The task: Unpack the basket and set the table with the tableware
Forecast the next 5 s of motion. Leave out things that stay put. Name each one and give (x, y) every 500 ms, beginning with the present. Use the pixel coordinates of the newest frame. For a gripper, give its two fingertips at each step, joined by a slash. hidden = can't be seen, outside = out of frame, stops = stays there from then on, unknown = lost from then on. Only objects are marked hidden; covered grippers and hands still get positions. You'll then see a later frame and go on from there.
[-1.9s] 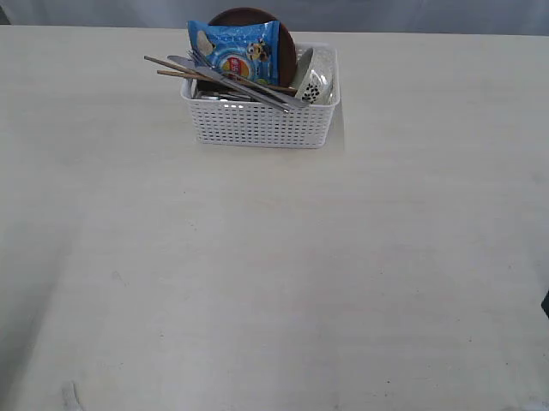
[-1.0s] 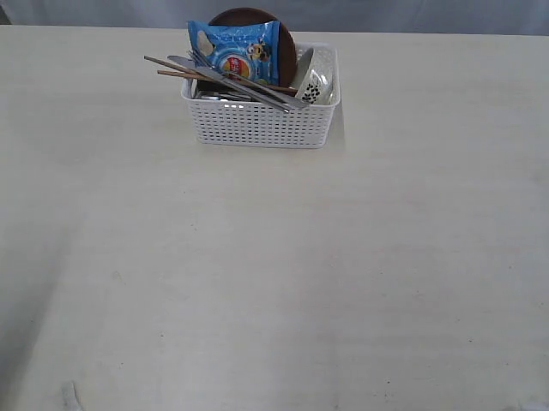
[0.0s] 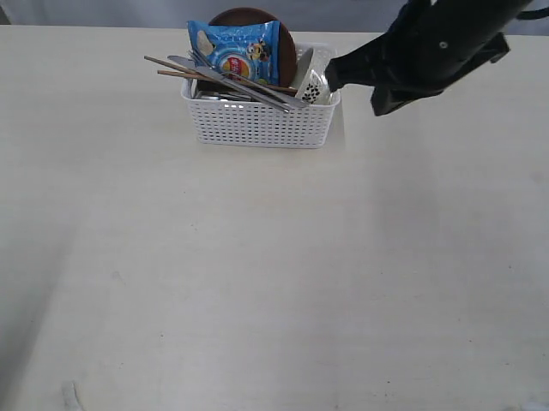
steel table knife: (228, 83) (228, 83) (228, 83) (229, 80) (230, 66) (216, 65) (158, 134) (127, 186) (131, 196) (133, 200) (133, 201)
robot's right gripper: (380, 108)/(380, 108) (266, 51)/(266, 51) (206, 76)/(225, 64) (222, 94)/(241, 78) (227, 68)/(233, 62) (180, 64)/(190, 63) (104, 153)/(117, 153) (121, 193)/(132, 195) (117, 198)/(138, 202) (90, 163)/(130, 163) (206, 42)/(238, 29)

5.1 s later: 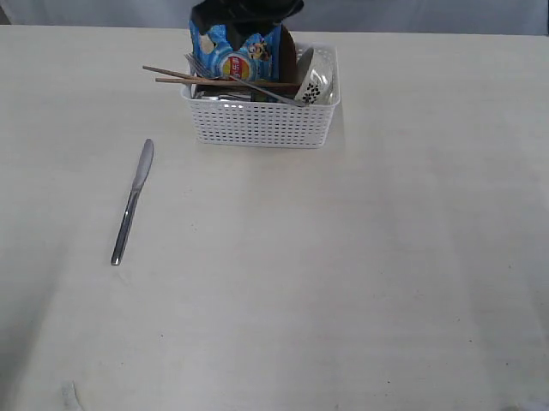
steel fork: (244, 82) (244, 82) (244, 48) (231, 39) (179, 126) (159, 197) (163, 204) (159, 204) (155, 210) stops
robot's right gripper: (230, 49)/(259, 35) (233, 79)/(255, 67) (241, 86)/(243, 84) (228, 2)/(232, 1) (131, 165)/(135, 166) (151, 194)/(154, 195) (157, 209)/(160, 210) (155, 210)/(159, 211) (142, 206)/(168, 212) (141, 197)/(167, 204) (148, 198)/(162, 200)

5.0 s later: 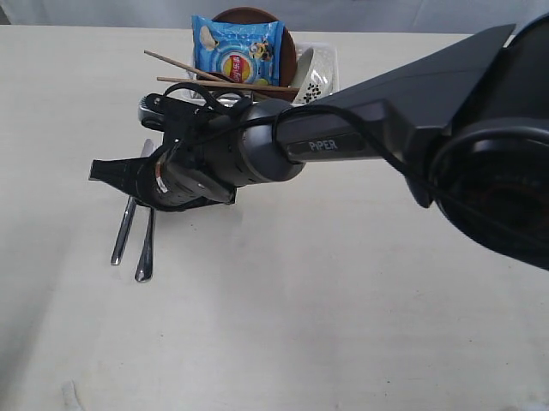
steel fork: (152, 213) (151, 212) (152, 212) (160, 210) stops
robot's right gripper: (148, 198)/(162, 200) (151, 199)/(163, 201) (153, 198)/(165, 201) (163, 189)/(175, 192) (163, 182)/(176, 184) (155, 175)/(167, 177) (177, 171)/(190, 172) (182, 189)/(194, 189) (169, 185)/(182, 185) (169, 179)/(181, 179) (201, 147)/(201, 147)

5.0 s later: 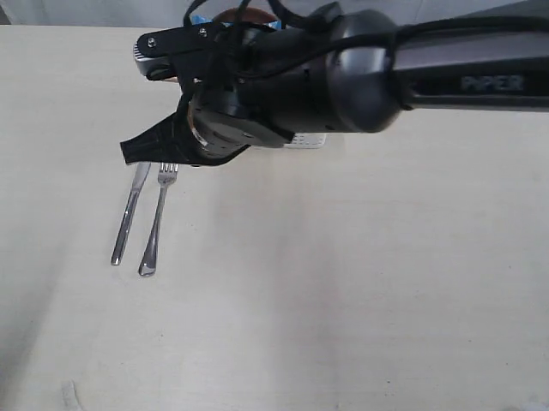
blue chip bag: (237, 57) (237, 57) (237, 57) (237, 57) (237, 57) (237, 57) (237, 57) (238, 53) (238, 32) (284, 5) (418, 8)
round brown plate: (249, 53) hidden (249, 53) (249, 53) (249, 53) (249, 53) (249, 53) (249, 50) (250, 28) (299, 2) (432, 8)
robot's right gripper: (201, 147)/(201, 147) (231, 105)/(232, 105) (346, 41)/(346, 41) outside outside (277, 16)/outside (265, 41)/(282, 24) (269, 37)/(274, 32) outside outside outside

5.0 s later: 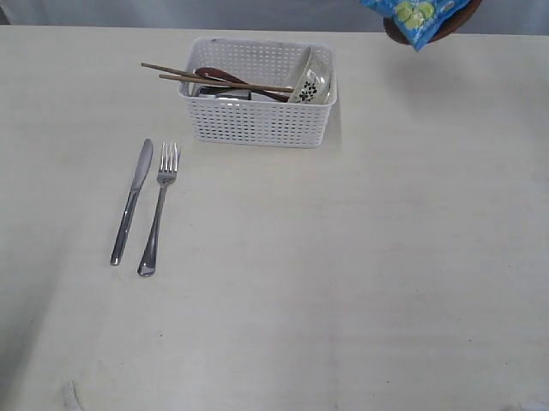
blue chip bag: (418, 8) (412, 59) (395, 67) (398, 73) stops
round brown plate: (432, 8) (423, 66) (404, 75) (403, 83) stops
wooden chopstick: (227, 84) (227, 84) (227, 84) (227, 84) (227, 84) (227, 84) (229, 81) (231, 77) stops
robot's right gripper: outside (451, 60)/(457, 66) (433, 75)/(439, 82) outside/(509, 0) outside (201, 90)/(225, 64) (201, 82)/(226, 55) (204, 78)/(218, 62) (206, 79)/(217, 65) (208, 83)/(219, 69) (201, 86)/(217, 67)

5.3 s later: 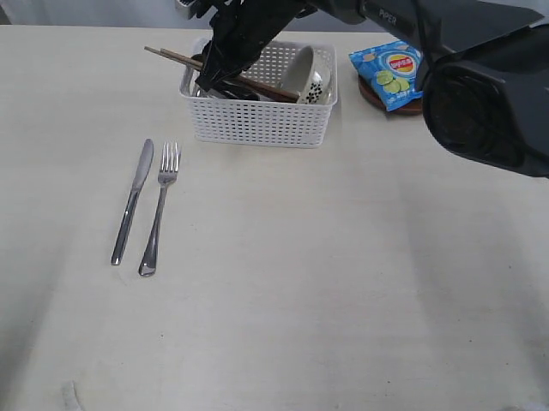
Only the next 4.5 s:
wooden chopstick: (218, 74) (220, 75) (221, 77) (222, 78) (222, 75) (225, 74) (228, 70) (255, 30) (343, 44) (431, 58)
wooden chopstick: (229, 74) (225, 76) (220, 78) (220, 77) (220, 75) (221, 74) (222, 72) (222, 71) (220, 69) (218, 68)
dark wooden spoon: (242, 80) (241, 81) (239, 82) (241, 82) (242, 80) (242, 78) (242, 72) (259, 33) (348, 52) (437, 71)
robot's right gripper: (204, 81)/(214, 68) (209, 81)/(219, 68) (200, 83)/(214, 66) (199, 83)/(219, 60) (208, 60)/(227, 38) (206, 79)/(222, 58) (209, 67)/(215, 60) (216, 8)/(222, 1) outside (396, 40)/(407, 42)

